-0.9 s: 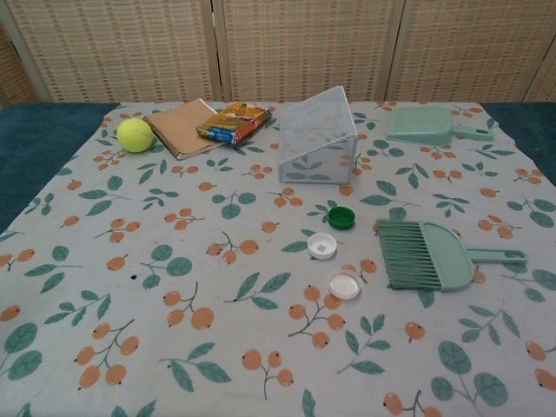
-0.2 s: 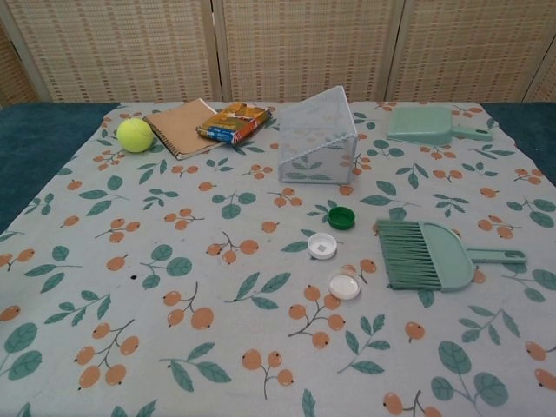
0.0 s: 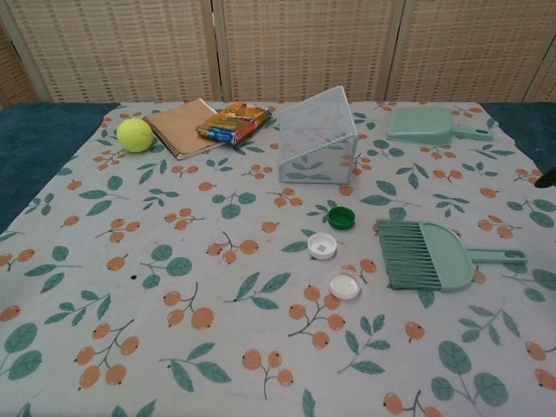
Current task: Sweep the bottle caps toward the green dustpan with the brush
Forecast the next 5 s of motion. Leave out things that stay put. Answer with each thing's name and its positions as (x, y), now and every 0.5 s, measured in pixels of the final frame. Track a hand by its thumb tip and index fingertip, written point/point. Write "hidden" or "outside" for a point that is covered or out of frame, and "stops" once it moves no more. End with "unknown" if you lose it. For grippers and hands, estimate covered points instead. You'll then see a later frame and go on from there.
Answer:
green hand brush: (441, 255) (441, 255) (441, 255) (443, 255) (442, 253) (452, 227) (424, 205) (342, 243) (332, 253) (355, 247) (407, 232)
right robot hand: (554, 222)/(536, 184) (524, 258)/(497, 223) (508, 269)/(484, 239) (499, 269)/(484, 248) (494, 268)/(484, 248) (508, 238)/(496, 217) (502, 187)/(481, 167) (398, 206)/(378, 194) (367, 226)/(349, 214) (390, 223)/(372, 210) (440, 207)/(424, 194)

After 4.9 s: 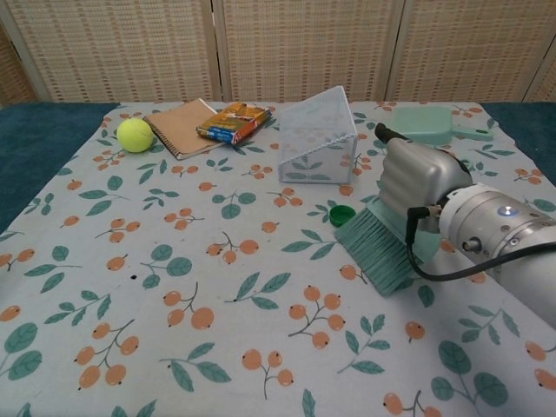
green hand brush: (393, 236) (466, 216) (537, 197) (525, 191) (448, 188) (384, 201) (338, 215) (355, 208) (417, 193) (493, 182) (551, 169)
right robot hand: (426, 211)/(409, 198) (499, 191)/(482, 178) (546, 167)/(544, 154) (554, 153)/(542, 141) (501, 143)/(482, 131) (432, 159)/(413, 149) (379, 176)/(360, 168) (395, 171)/(376, 163) (455, 155)/(436, 147) (533, 143)/(513, 134) (554, 129)/(554, 117)

